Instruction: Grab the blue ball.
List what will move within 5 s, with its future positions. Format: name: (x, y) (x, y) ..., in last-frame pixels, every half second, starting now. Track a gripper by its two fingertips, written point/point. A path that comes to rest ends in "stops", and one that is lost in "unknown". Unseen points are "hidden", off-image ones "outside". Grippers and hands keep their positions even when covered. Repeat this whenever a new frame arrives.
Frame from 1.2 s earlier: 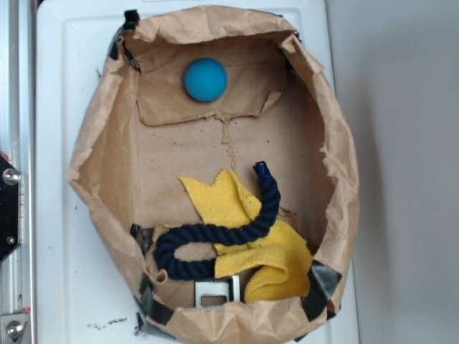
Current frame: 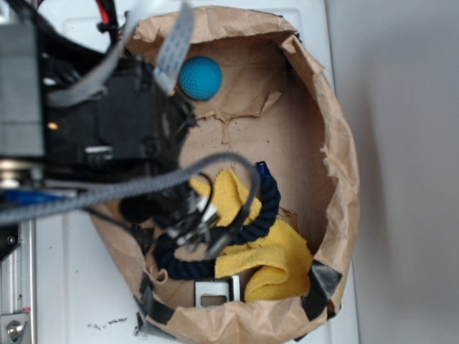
black robot gripper: (147, 161)/(201, 214) (171, 131)/(240, 154) (140, 135)/(209, 150) (115, 146)/(183, 158) (104, 163)/(172, 171) (106, 167)/(174, 175) (115, 156)/(183, 168) (122, 148)/(191, 162) (141, 137)/(212, 151) (171, 126)/(241, 141) (188, 120)/(258, 137)

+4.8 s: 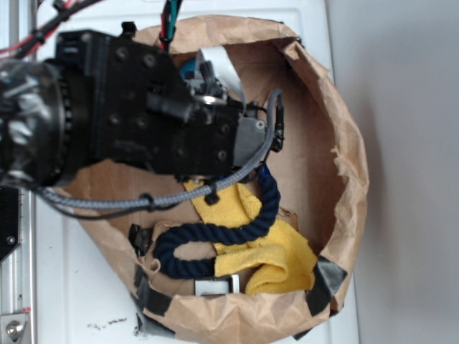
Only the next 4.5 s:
blue ball: (200, 78) (200, 78) hidden (200, 78) hidden hidden hidden (196, 143) (196, 186) hidden
black robot gripper: (185, 123)/(255, 139) (193, 115)/(262, 133) (186, 95)/(255, 116) (169, 91)/(237, 111) (174, 81)/(239, 102) (184, 77)/(234, 97) (188, 85)/(219, 97) (181, 137)/(212, 151) (180, 179)/(211, 196) (172, 228)/(203, 244)

